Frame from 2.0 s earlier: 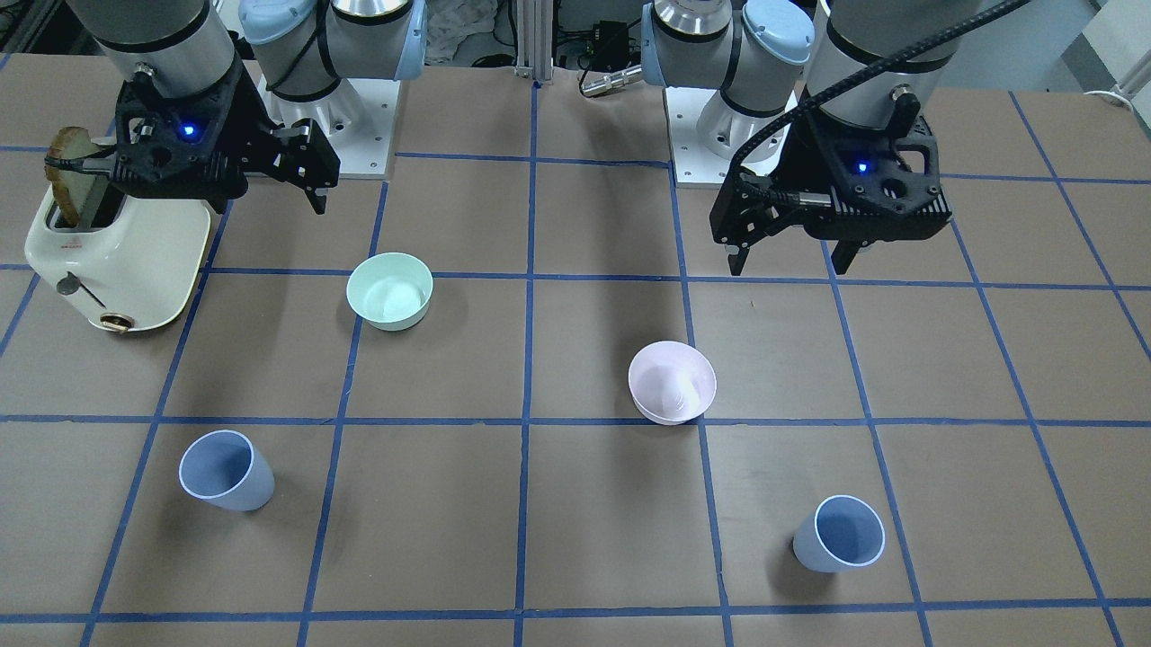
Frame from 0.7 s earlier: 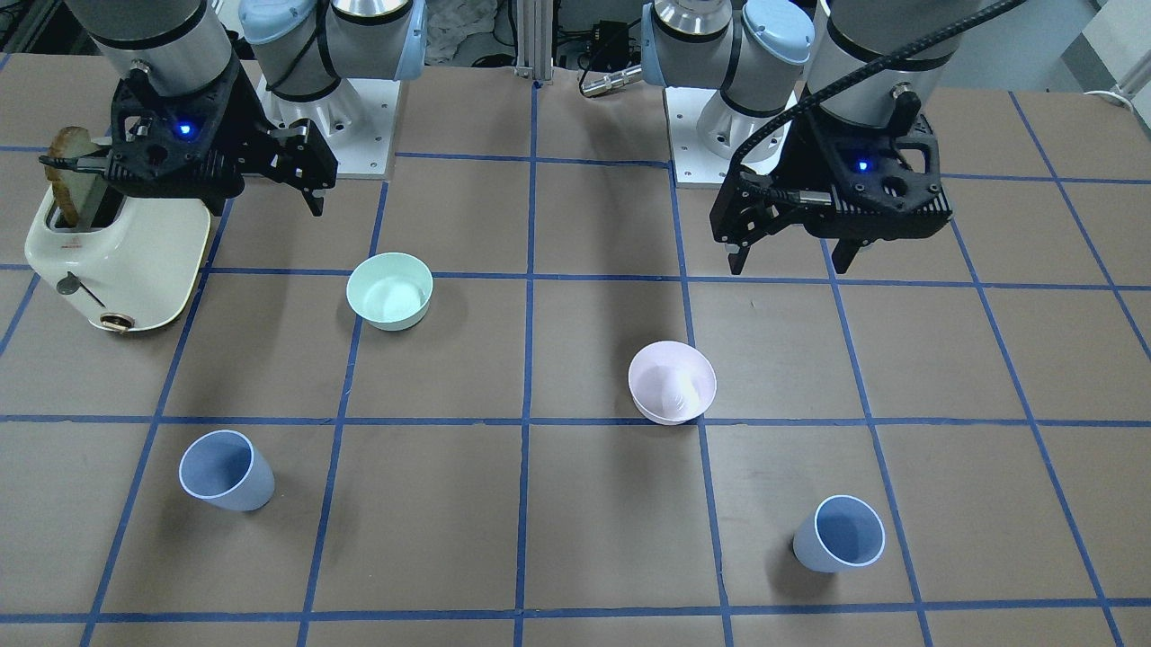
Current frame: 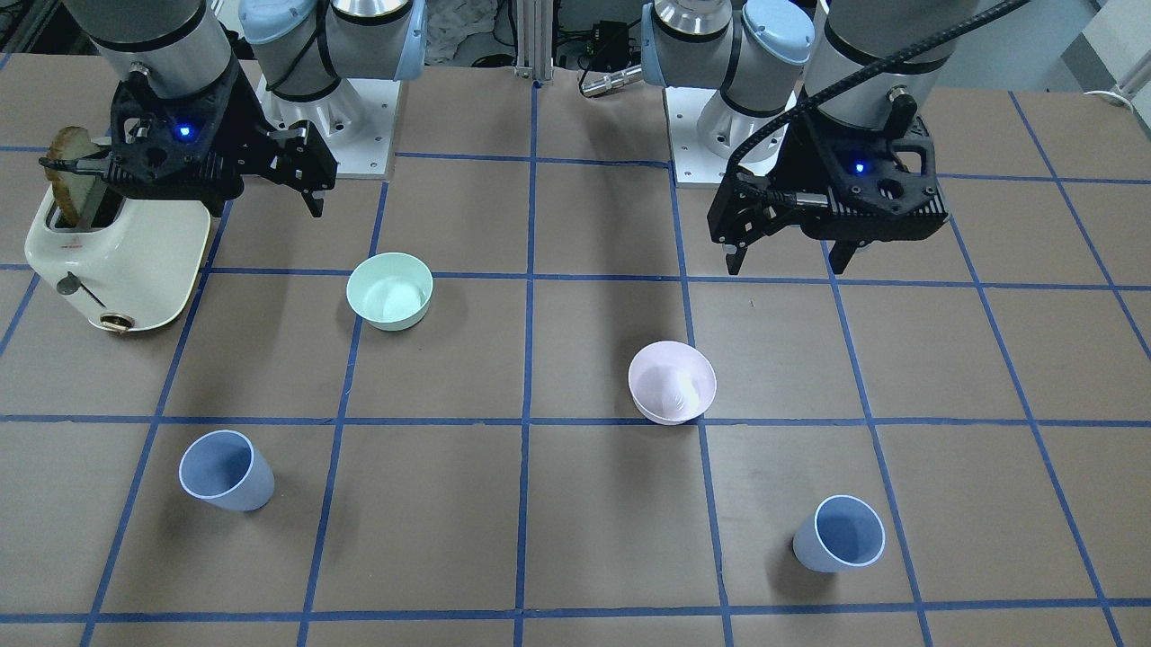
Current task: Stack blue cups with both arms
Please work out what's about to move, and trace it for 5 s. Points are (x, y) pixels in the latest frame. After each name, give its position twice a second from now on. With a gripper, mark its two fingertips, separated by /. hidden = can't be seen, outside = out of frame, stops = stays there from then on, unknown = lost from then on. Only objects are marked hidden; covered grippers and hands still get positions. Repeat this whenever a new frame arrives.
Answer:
blue cup: (838, 534) (838, 534) (838, 534) (838, 534) (838, 534) (838, 534) hidden hidden hidden hidden (524, 374)
robot's left gripper: (828, 269)/(735, 270) (826, 271)/(733, 271) (832, 288)/(740, 289) (820, 363)/(733, 365) (829, 497)/(750, 494) (843, 533)/(767, 526) (823, 538)/(783, 533) (800, 539)/(797, 539) (663, 522)/(659, 522) (505, 444)/(501, 444) (494, 368)/(490, 369)
robot's right gripper: (317, 212)/(227, 211) (318, 212)/(228, 212) (318, 213)/(228, 213) (296, 235)/(206, 236) (249, 321)/(159, 323) (248, 400)/(160, 404) (206, 456)/(113, 465) (188, 463)/(99, 476) (207, 469)/(125, 481) (216, 476)/(146, 487) (192, 476)/(186, 477)

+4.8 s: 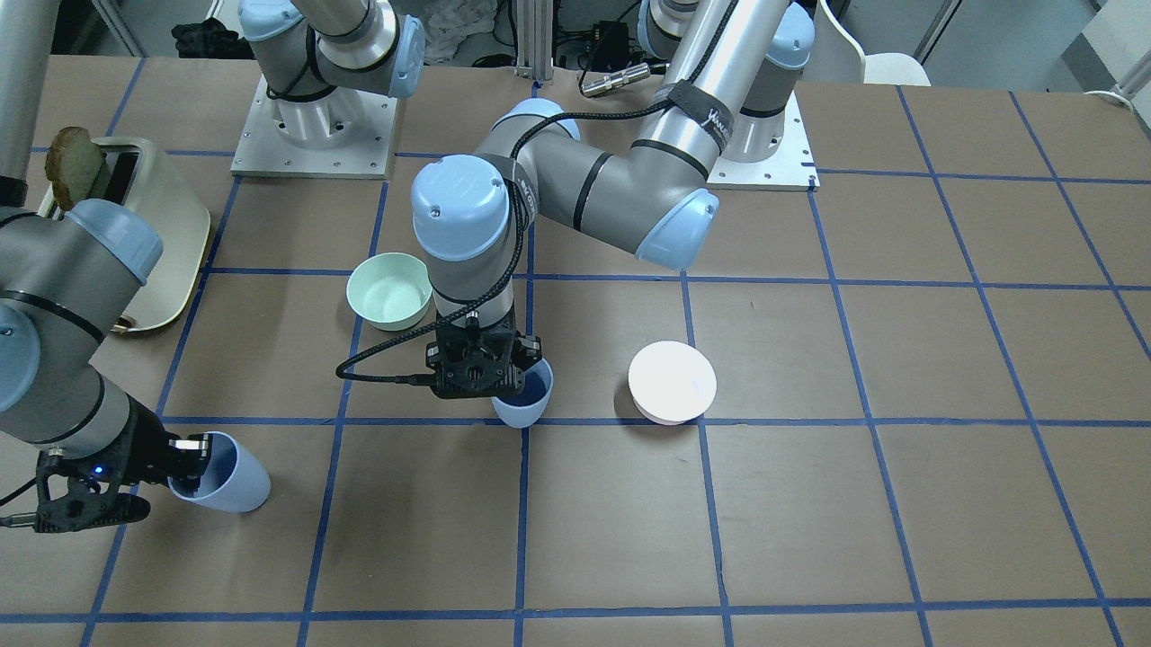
blue cup: (522, 392) (528, 345) (530, 312) stops
blue cup: (221, 473) (211, 464) (218, 438) (273, 377) (355, 334) (429, 319) (502, 303) (520, 299) (523, 291) (524, 282) (522, 281)
robot's left gripper: (491, 394)/(488, 394) (497, 335)/(494, 335) (511, 315)/(496, 316) (563, 348)/(496, 353) (684, 380)/(606, 386) (772, 322)/(688, 328) (778, 283)/(689, 286) (793, 282)/(705, 288) stops
robot's right gripper: (202, 479)/(175, 483) (180, 471)/(176, 472) (179, 456)/(175, 457) (236, 389)/(232, 390) (322, 341)/(317, 342) (419, 307)/(415, 307) (467, 295)/(463, 295) (486, 298)/(483, 298) (498, 287)/(494, 288) (494, 280)/(490, 280) (493, 279)/(489, 279)

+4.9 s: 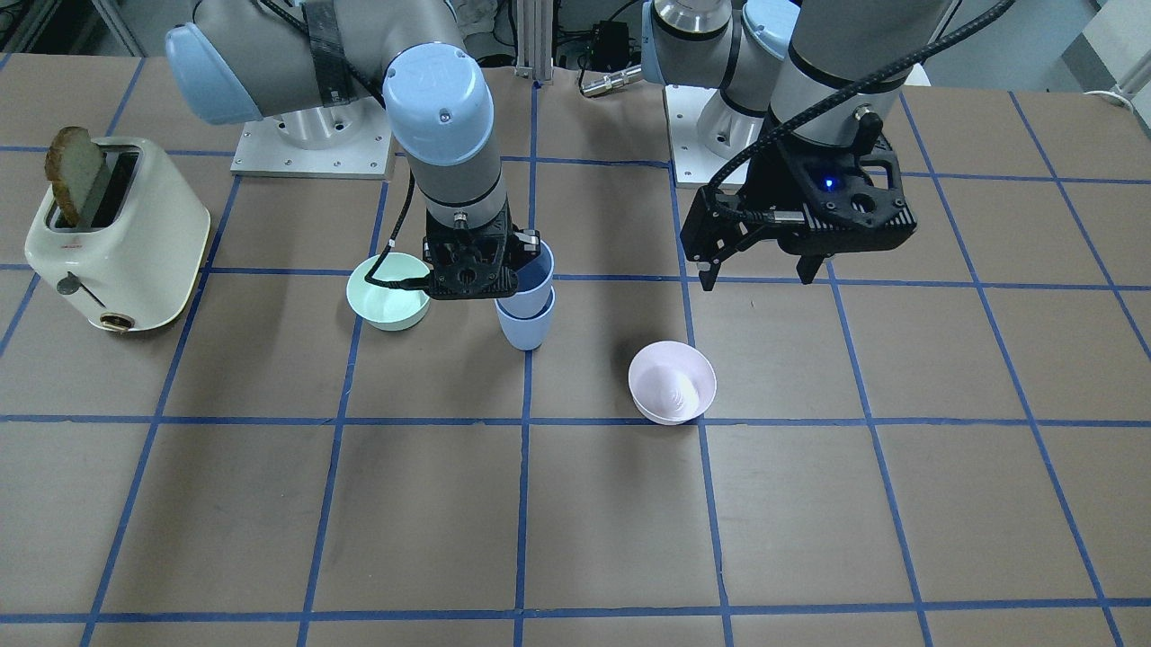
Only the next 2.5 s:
robot's right gripper: (493, 279)/(489, 279) (502, 285)/(481, 286) (501, 295)/(426, 297) (399, 293)/(313, 295) (328, 225)/(237, 227) (326, 201)/(235, 202)

